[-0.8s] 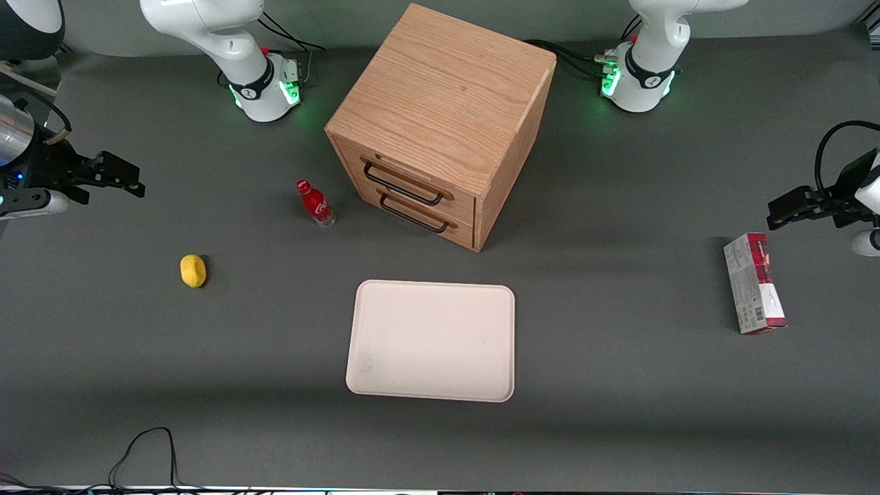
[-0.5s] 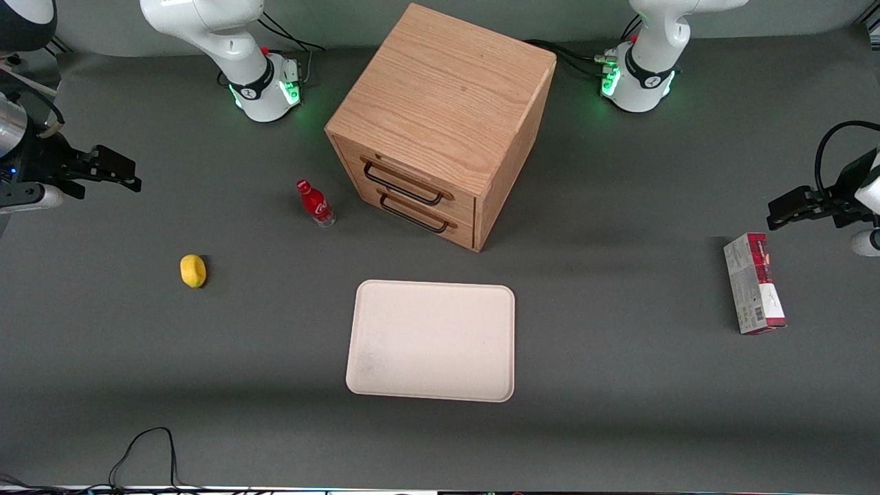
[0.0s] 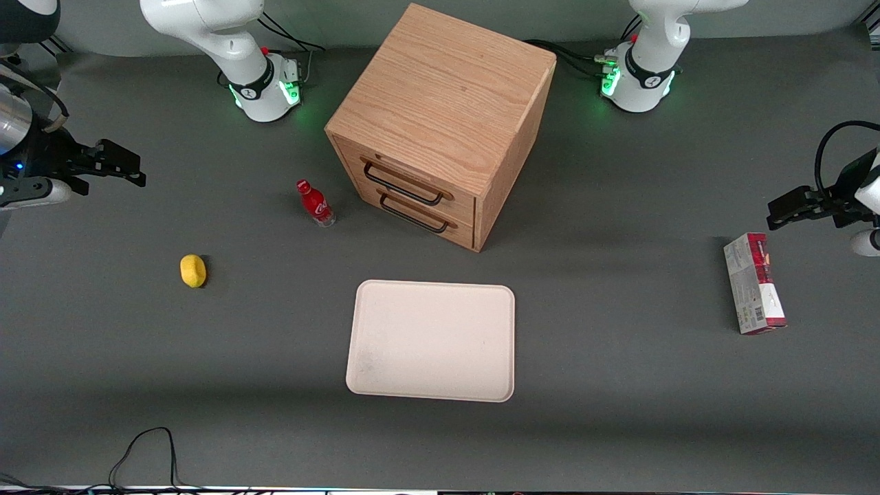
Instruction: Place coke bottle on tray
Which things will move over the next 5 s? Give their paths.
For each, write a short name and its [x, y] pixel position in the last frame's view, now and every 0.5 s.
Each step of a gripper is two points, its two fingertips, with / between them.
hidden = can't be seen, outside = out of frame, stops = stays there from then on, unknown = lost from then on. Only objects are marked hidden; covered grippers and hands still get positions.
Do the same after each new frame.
gripper: [91, 190]/[143, 182] [157, 178]/[209, 172] [204, 156]/[256, 152] [226, 167]/[274, 163] [256, 168]/[297, 166] [269, 179]/[308, 179] [278, 183]/[315, 184] [281, 187]/[317, 189] [285, 187]/[319, 188] [298, 189]/[310, 189] [297, 186]/[309, 187]

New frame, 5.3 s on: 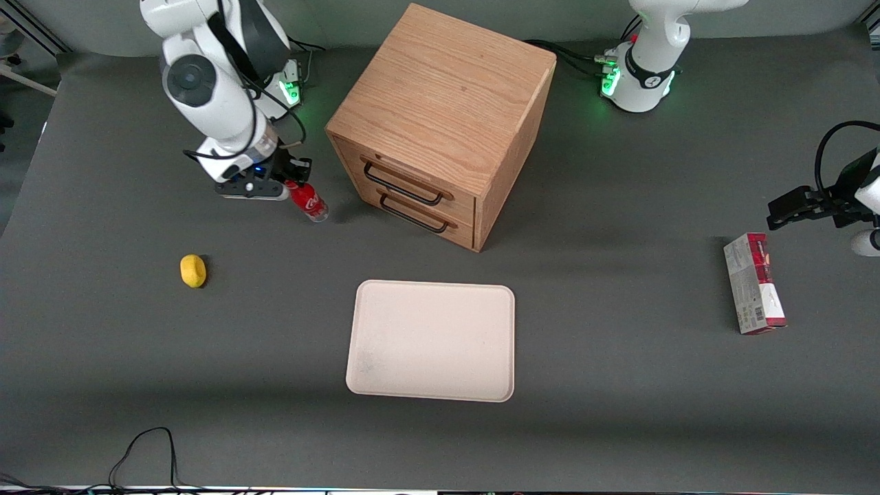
red coke bottle: [308, 201] [222, 182] [199, 210] [247, 266] [295, 323] [333, 350] [358, 359] stops
gripper: [286, 182]/[300, 183] [186, 159]/[203, 159] [160, 188]/[178, 188] [181, 241]/[199, 243] [263, 321]/[278, 327] [316, 341]/[329, 348] [345, 340]/[357, 348] [348, 342]/[360, 350] [337, 337]/[370, 358] [316, 327]/[354, 347] [219, 268]/[266, 274]

